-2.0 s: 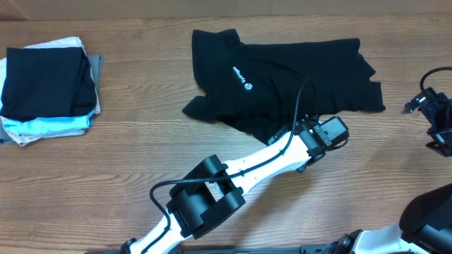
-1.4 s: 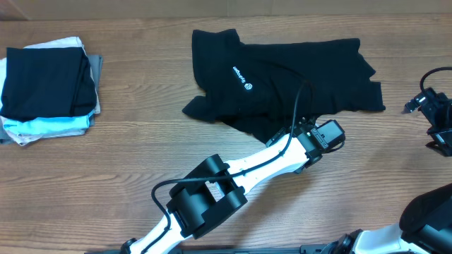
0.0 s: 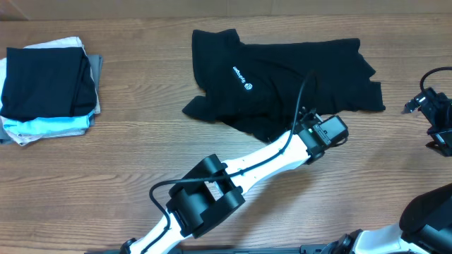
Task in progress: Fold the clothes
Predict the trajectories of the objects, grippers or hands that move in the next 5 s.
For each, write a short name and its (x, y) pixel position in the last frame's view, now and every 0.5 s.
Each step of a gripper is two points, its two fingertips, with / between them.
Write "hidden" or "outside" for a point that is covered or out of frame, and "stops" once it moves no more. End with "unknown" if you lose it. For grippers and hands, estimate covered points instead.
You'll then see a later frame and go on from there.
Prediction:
robot's left gripper: (276, 131)/(280, 135) (246, 114)/(247, 115) (252, 132)/(256, 134) (242, 144)/(249, 148) (261, 147)/(262, 147) (276, 134)/(276, 134) (290, 131)/(295, 135) (276, 113)/(299, 130) (266, 134)/(287, 149) (278, 123)/(297, 136) (279, 118)/(298, 130)

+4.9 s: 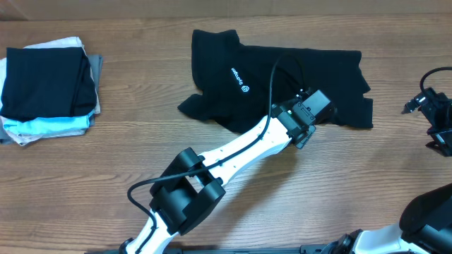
black T-shirt with white logo: (272, 87) (272, 87) (272, 87) (272, 87) (272, 88) (271, 89) (270, 92) (269, 94) stops
robot's left gripper: (280, 117)/(299, 129) (270, 128)/(286, 139) (263, 138)/(282, 149) (258, 146)/(277, 156) (261, 153)/(261, 153) (233, 165)/(233, 165) (229, 187)/(230, 187) (227, 191)/(227, 191) (247, 164)/(247, 164) (229, 161)/(229, 161) (212, 187)/(212, 187)

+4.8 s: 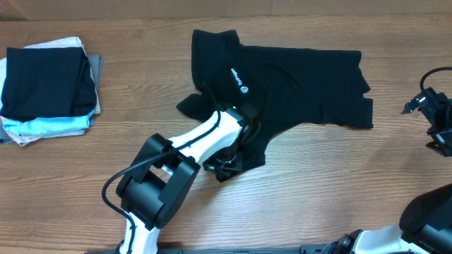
black T-shirt with white logo: (269, 95) (268, 99) (266, 104) (266, 107) (266, 107) (266, 107) (266, 107) (264, 107) (260, 105) stops
robot's left gripper: (218, 177)/(218, 177) (206, 194)/(206, 194) (222, 144)/(224, 144) (205, 126)/(205, 126) (196, 124)/(198, 124) (195, 131)/(198, 130) (194, 132)/(198, 132) (194, 132)/(198, 132) (193, 133)/(198, 132) (191, 135)/(197, 134) (190, 133)/(201, 132)
robot's right gripper: (401, 114)/(427, 145) (401, 114)/(427, 145) (410, 99)/(436, 128) (400, 108)/(416, 130) (373, 132)/(375, 134) (356, 128)/(370, 142) (354, 134)/(363, 147) (354, 139)/(354, 139) (346, 84)/(346, 84) (314, 73)/(319, 78) (355, 69)/(373, 75)

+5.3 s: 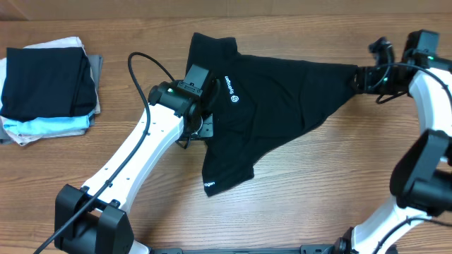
robot's left gripper: (189, 133)/(201, 132) (188, 135)/(201, 134) (188, 135)/(202, 134) (187, 135)/(202, 134) (187, 135)/(202, 134) (188, 134)/(202, 133) (188, 134)/(202, 133) (188, 134)/(203, 133) (205, 151)/(218, 150) (209, 182)/(219, 183) (213, 188)/(213, 188)
robot's right gripper: (343, 86)/(357, 85) (335, 95)/(346, 92) (333, 94)/(345, 90) (331, 96)/(345, 92) (335, 102)/(340, 101) (331, 97)/(345, 93) (328, 102)/(333, 101) (352, 100)/(352, 100) (349, 130)/(349, 130) (352, 140)/(352, 140) (357, 143)/(357, 143)

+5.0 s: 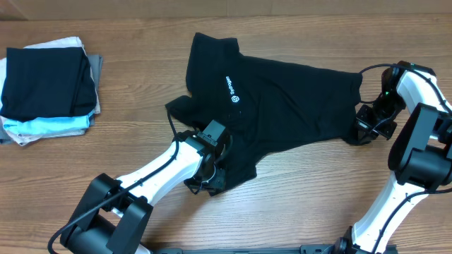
black T-shirt with white logo: (265, 109) (265, 109) (274, 120) (285, 130) (287, 131) (287, 131) (287, 131) (287, 131) (287, 132) (286, 136) (286, 138)
robot's left gripper: (213, 188)/(213, 188) (214, 184)/(214, 184) (199, 198)/(200, 198) (186, 209)/(186, 209) (216, 149)/(216, 149) (254, 190)/(254, 190) (253, 194)/(253, 194) (259, 197)/(259, 197) (241, 201)/(241, 202) (214, 210)/(215, 210) (218, 179)/(218, 179)
robot's right gripper: (357, 143)/(357, 143) (358, 142)/(358, 143) (385, 157)/(385, 158) (394, 163)/(408, 177) (400, 131)/(413, 148) (397, 142)/(398, 143) (395, 147)/(395, 147) (395, 147)/(395, 147) (393, 145)/(396, 149) (392, 145)/(398, 152) (399, 121)/(405, 129)

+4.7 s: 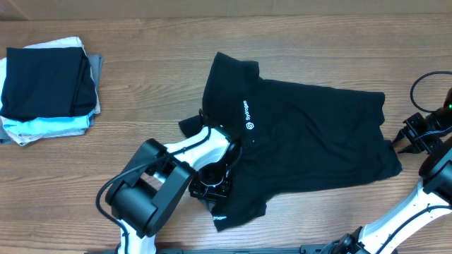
black T-shirt with white logo: (286, 138) (286, 138) (286, 138) (286, 138) (286, 138) (286, 138) (286, 138) (286, 138) (286, 138) (286, 135) (288, 118)
robot's left gripper: (210, 210)/(210, 210) (228, 135)/(229, 135) (213, 73)/(223, 72) (210, 56)/(221, 57) (213, 58)/(222, 59) (213, 59)/(223, 60) (213, 60)/(223, 61) (213, 61)/(222, 62) (214, 62)/(220, 62) (217, 61)/(217, 61) (211, 19)/(211, 19)
robot's right gripper: (391, 145)/(397, 152) (404, 108)/(410, 117) (362, 81)/(376, 92) (365, 76)/(381, 85) (370, 78)/(387, 87) (371, 79)/(391, 88) (375, 99)/(391, 109) (372, 94)/(382, 101) (374, 98)/(375, 99) (376, 95)/(376, 95) (398, 59)/(398, 59)

